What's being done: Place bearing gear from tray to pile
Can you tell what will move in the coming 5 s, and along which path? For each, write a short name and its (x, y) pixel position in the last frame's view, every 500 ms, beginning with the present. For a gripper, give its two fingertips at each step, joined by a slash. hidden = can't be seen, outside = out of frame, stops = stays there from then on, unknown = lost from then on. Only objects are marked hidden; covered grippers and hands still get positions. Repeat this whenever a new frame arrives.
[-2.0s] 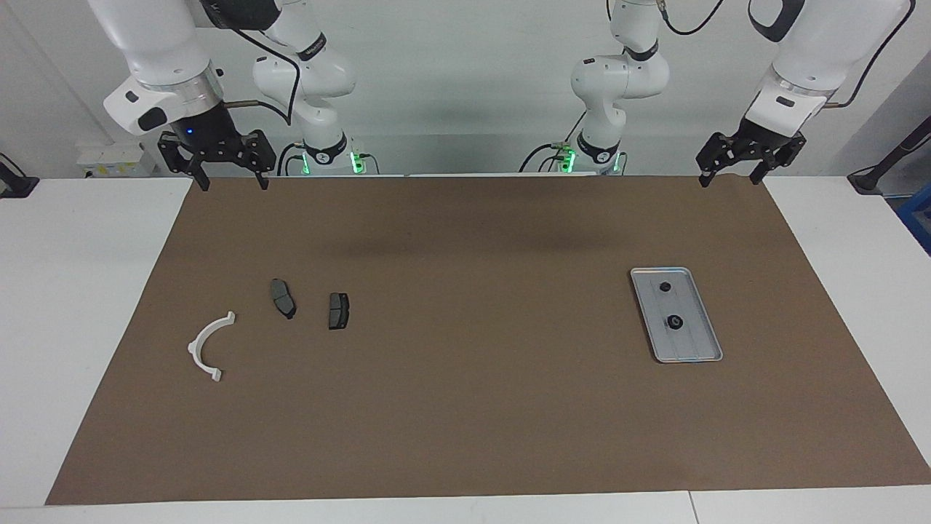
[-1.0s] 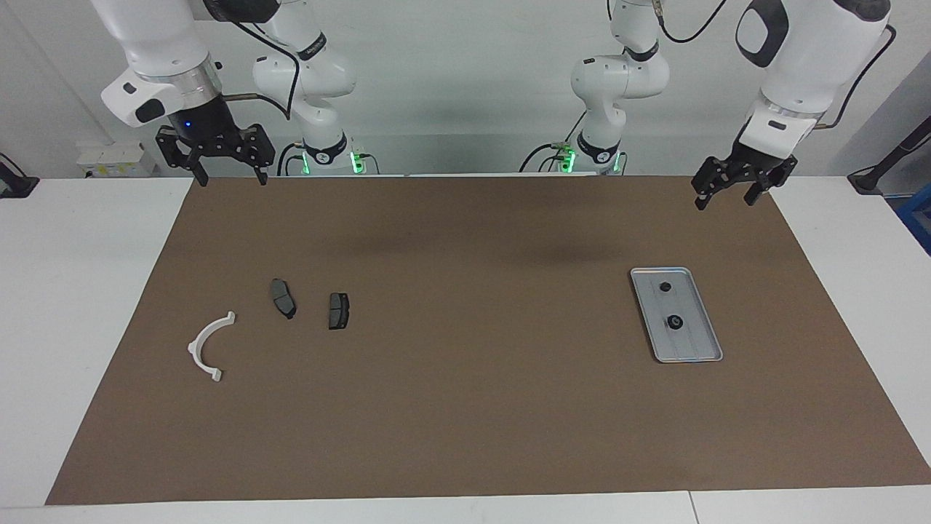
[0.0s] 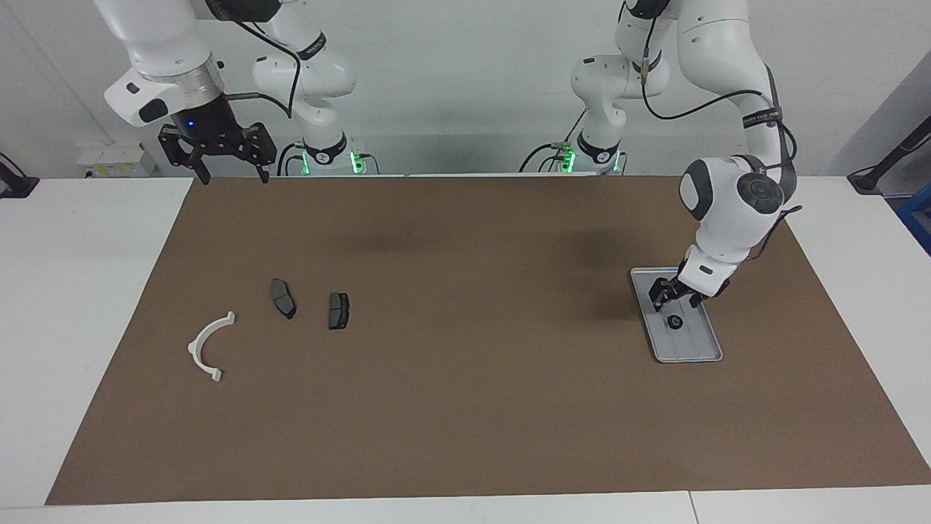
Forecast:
larger black bearing gear: (675, 322) (675, 322) (675, 322) (663, 321) (609, 320) (523, 315) (502, 312) stops
robot's left gripper: (660, 310)/(693, 305) (671, 321)/(701, 316) (669, 327)/(696, 323) (672, 327)/(687, 325) (626, 327)/(640, 323) (509, 319)/(522, 314) (498, 319)/(511, 315) (514, 321)/(549, 308) (611, 282)/(648, 276) (650, 279)/(683, 275) (659, 284)/(684, 280)
robot's right gripper: (209, 181)/(264, 179) (228, 190)/(280, 187) (286, 237)/(331, 232) (312, 263)/(356, 258) (319, 263)/(362, 259) (312, 266)/(355, 261) (310, 266)/(353, 262) (313, 265)/(356, 262) (372, 250)/(413, 254) (422, 261)/(462, 269) (460, 290)/(498, 302)

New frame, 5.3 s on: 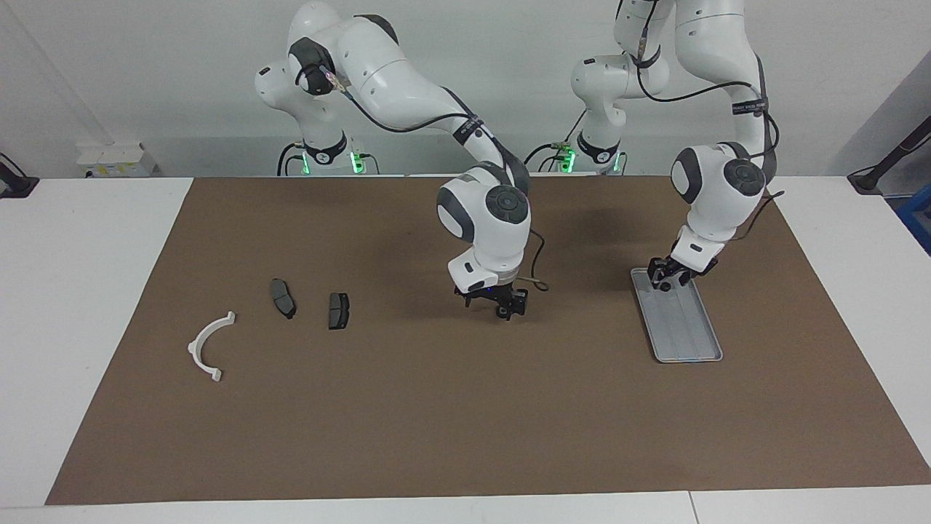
larger black bearing gear: (502, 311) (502, 311) (502, 311) (502, 311) (502, 311) (487, 307) (459, 299) (363, 291) (287, 326) (272, 366) (275, 381)
smaller black bearing gear: (665, 287) (665, 287) (665, 287) (665, 288) (669, 288) (667, 289) (656, 292) (588, 299) (521, 311) (507, 313) (508, 313)
robot's left gripper: (657, 287)/(682, 284) (656, 290)/(678, 287) (656, 290)/(676, 287) (659, 290)/(668, 289) (672, 291)/(682, 290) (667, 292)/(676, 290) (662, 293)/(672, 291) (595, 301)/(604, 298) (505, 319)/(514, 316) (502, 318)/(513, 315) (563, 309)/(597, 294)
robot's right gripper: (469, 306)/(507, 318) (486, 307)/(523, 319) (489, 308)/(523, 318) (489, 310)/(519, 319) (491, 309)/(518, 318) (498, 312)/(512, 316) (477, 309)/(490, 314) (361, 283)/(380, 283) (260, 328)/(279, 324) (269, 373)/(286, 369) (266, 386)/(283, 382)

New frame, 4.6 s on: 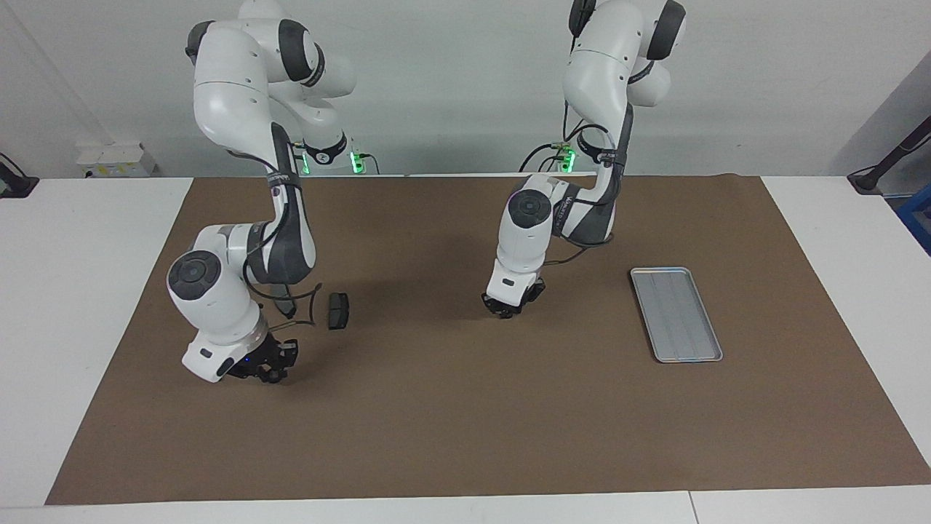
robot's left gripper: (503, 318)/(516, 313) (609, 295)/(647, 281) (659, 280)/(698, 267) (683, 243)/(721, 229) (695, 236)/(732, 221) (717, 234)/(754, 221) (711, 235)/(748, 222) (707, 232)/(745, 220) (706, 212)/(746, 201) stops
robot's right gripper: (266, 378)/(283, 374) (267, 386)/(284, 382) (263, 386)/(290, 379) (280, 368)/(324, 360) (407, 296)/(450, 303) (475, 274)/(514, 284) (485, 295)/(523, 305) (485, 304)/(520, 315) (490, 308)/(517, 317) (498, 314)/(511, 318) (497, 315)/(509, 319)

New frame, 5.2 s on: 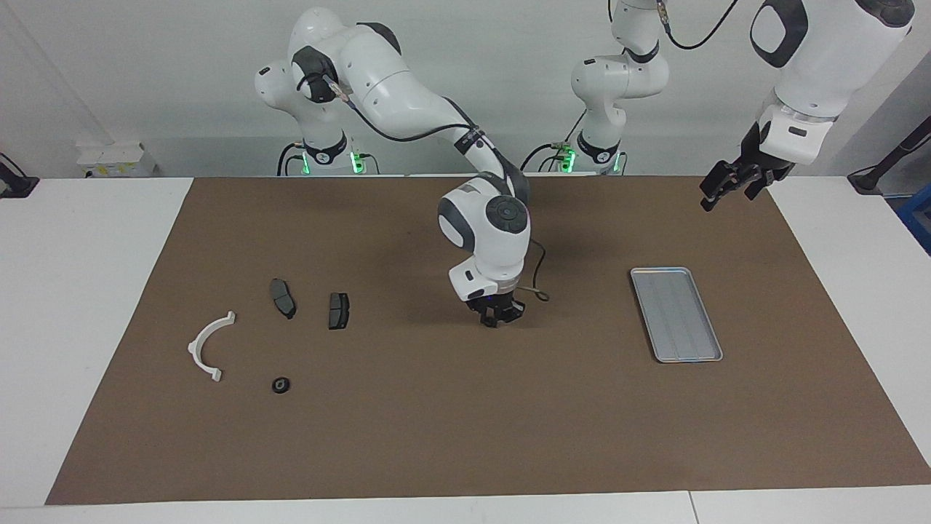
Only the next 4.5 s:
smaller black bearing gear: (490, 322) (399, 335) (329, 361) (318, 380) stops
robot's right gripper: (483, 322)/(494, 326) (395, 333)/(406, 335) (325, 361)/(337, 359) (314, 382)/(326, 380) (313, 383)/(330, 380) (296, 382)/(339, 375) (282, 379)/(328, 372) (241, 325)/(292, 321) (207, 224)/(263, 221) (211, 186)/(264, 184)

